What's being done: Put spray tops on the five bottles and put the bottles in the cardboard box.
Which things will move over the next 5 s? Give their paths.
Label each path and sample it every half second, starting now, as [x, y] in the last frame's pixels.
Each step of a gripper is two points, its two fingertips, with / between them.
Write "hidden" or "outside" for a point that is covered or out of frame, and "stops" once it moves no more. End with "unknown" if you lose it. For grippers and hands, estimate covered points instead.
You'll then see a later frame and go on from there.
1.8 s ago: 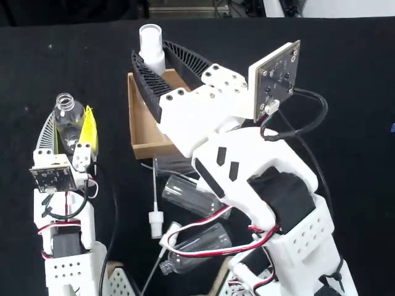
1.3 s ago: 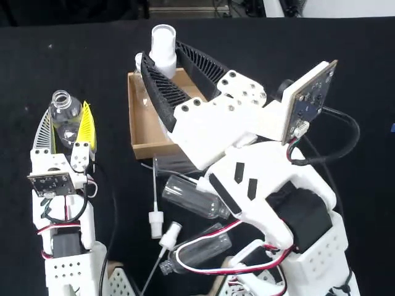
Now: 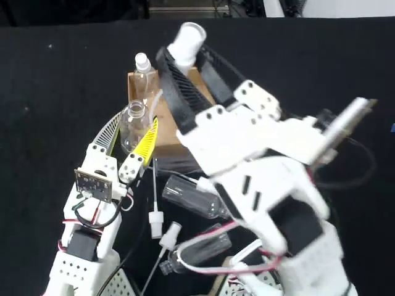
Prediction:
white spray top: [181, 57] [171, 51] [156, 48] [163, 40] [157, 58] [146, 83] [135, 108] [130, 111] [134, 107] [138, 104] [138, 105]
right gripper: [162, 48]/[196, 42] [153, 41]/[187, 36] [139, 38]/[172, 34] [147, 29]/[179, 25] [140, 48]/[170, 41] [128, 75]/[156, 63] [116, 101]/[141, 85] [110, 106]/[134, 87] [106, 108]/[141, 81] [148, 109]/[184, 83] [216, 110]/[248, 102]

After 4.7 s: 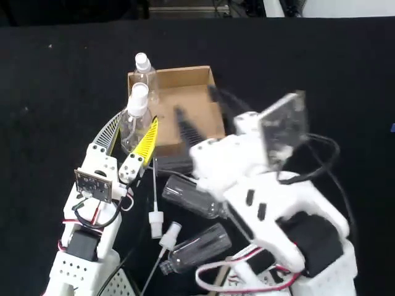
clear plastic bottle: [135, 127] [135, 128] [122, 124] [94, 121] [69, 120] [43, 123] [13, 144] [14, 145] [12, 142] [45, 126] [91, 106]
white spray top: [138, 104] [137, 104] [123, 101] [91, 95] [66, 95] [37, 99] [2, 128] [2, 127] [1, 125] [32, 105] [80, 87]
left gripper: [122, 112]/[156, 117] [122, 111]/[156, 117] [109, 108]/[143, 112] [79, 107]/[112, 105] [55, 110]/[86, 104] [30, 119]/[58, 110] [0, 141]/[22, 125] [0, 142]/[23, 126] [0, 139]/[20, 123] [29, 119]/[56, 107] [74, 97]/[106, 91]
right gripper: [177, 107]/[209, 86] [213, 117]/[245, 109] [208, 127]/[239, 120] [208, 127]/[239, 121] [207, 127]/[239, 121] [207, 127]/[239, 121] [207, 127]/[239, 121] [207, 129]/[238, 123] [207, 129]/[238, 123] [213, 126]/[244, 121] [225, 117]/[258, 113]

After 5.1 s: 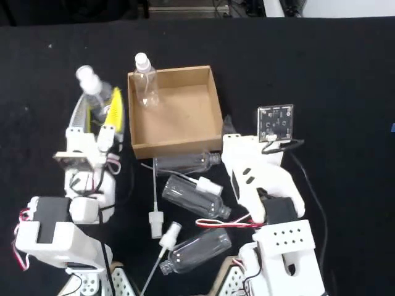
clear plastic bottle: [101, 102] [111, 102] [124, 102] [143, 98] [146, 103] [146, 106] [146, 107] [146, 107] [139, 97] [72, 103] [40, 116]
white spray top: [91, 83] [102, 84] [117, 82] [140, 75] [143, 80] [143, 85] [143, 86] [143, 86] [139, 80] [64, 81] [28, 91]
left gripper: [84, 93]/[117, 88] [96, 92]/[128, 89] [110, 91]/[141, 90] [131, 87]/[161, 89] [136, 91]/[162, 94] [136, 94]/[162, 96] [136, 94]/[162, 96] [136, 94]/[162, 96] [127, 81]/[158, 84] [57, 94]/[88, 88] [26, 110]/[54, 98]

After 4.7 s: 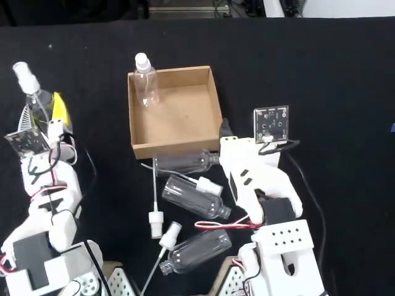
clear plastic bottle: [41, 110] [39, 120] hidden hidden hidden hidden hidden hidden hidden hidden hidden
white spray top: [28, 83] [27, 97] hidden hidden hidden hidden hidden hidden hidden hidden hidden
left gripper: [27, 104]/[56, 92] [25, 115]/[52, 102] outside outside outside outside outside outside outside outside outside

